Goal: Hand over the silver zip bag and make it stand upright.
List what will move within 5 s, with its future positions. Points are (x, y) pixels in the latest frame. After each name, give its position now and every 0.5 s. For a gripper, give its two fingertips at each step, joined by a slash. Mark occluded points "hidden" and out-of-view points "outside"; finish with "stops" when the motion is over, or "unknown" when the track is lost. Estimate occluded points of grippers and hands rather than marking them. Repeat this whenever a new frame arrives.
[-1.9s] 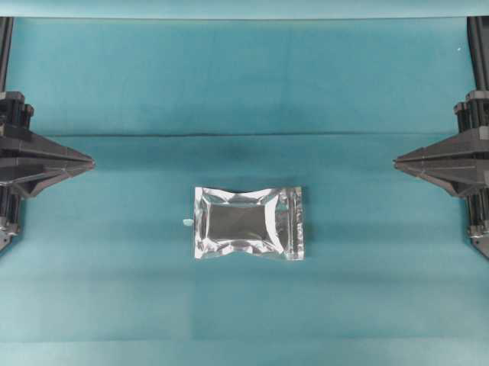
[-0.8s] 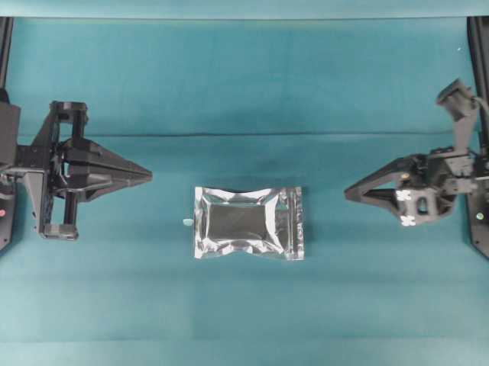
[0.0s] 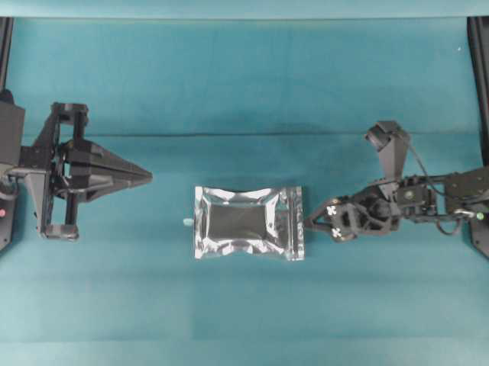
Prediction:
silver zip bag: (248, 223) (248, 223) (248, 223) (244, 222) (244, 219) (250, 209) (258, 203) (255, 206) (251, 212) (249, 210) (248, 205)
robot's left gripper: (154, 174)/(154, 175) (154, 175)/(154, 175) (154, 175)/(154, 175) (154, 175)/(154, 175) (153, 174)/(153, 175) (146, 174)/(146, 174) (123, 169)/(123, 170) stops
robot's right gripper: (303, 223)/(329, 215) (280, 225)/(308, 218) (266, 227)/(295, 220) (275, 219)/(284, 218) (277, 216)/(277, 216) (273, 197)/(273, 197) (260, 189)/(260, 189) (253, 194)/(253, 194) (249, 200)/(249, 200) (246, 195)/(246, 195) (244, 192)/(244, 192)

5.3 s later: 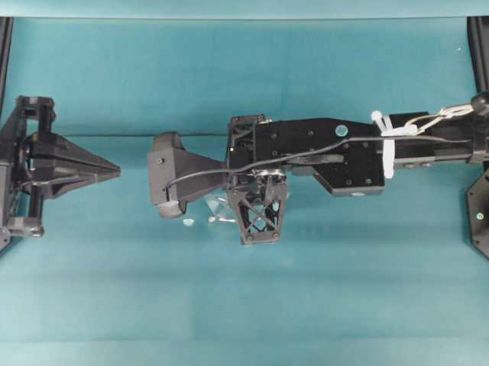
robot's left gripper: (123, 168)/(123, 169) (145, 173)/(144, 196) (164, 176)/(164, 224) (201, 186)/(203, 231) (228, 191)/(232, 234) (246, 189)/(251, 231) (246, 191)/(251, 228) (245, 200)/(247, 216) stops
robot's right gripper: (244, 191)/(244, 191) (245, 191)/(245, 191) (247, 192)/(247, 192) (248, 194)/(248, 194) (248, 194)/(248, 194) (248, 194)/(248, 194) (248, 194)/(248, 194) (248, 193)/(248, 193) (248, 194)/(248, 194) (246, 216)/(243, 187) (247, 233)/(241, 178)

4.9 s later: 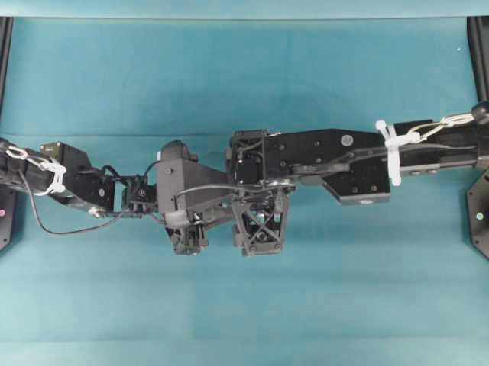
robot's right gripper: (245, 233)/(240, 178) (249, 220)/(243, 164) (268, 206)/(267, 147) (284, 210)/(290, 150) (311, 212)/(316, 152) (325, 215)/(327, 156) (326, 216)/(328, 157) stops

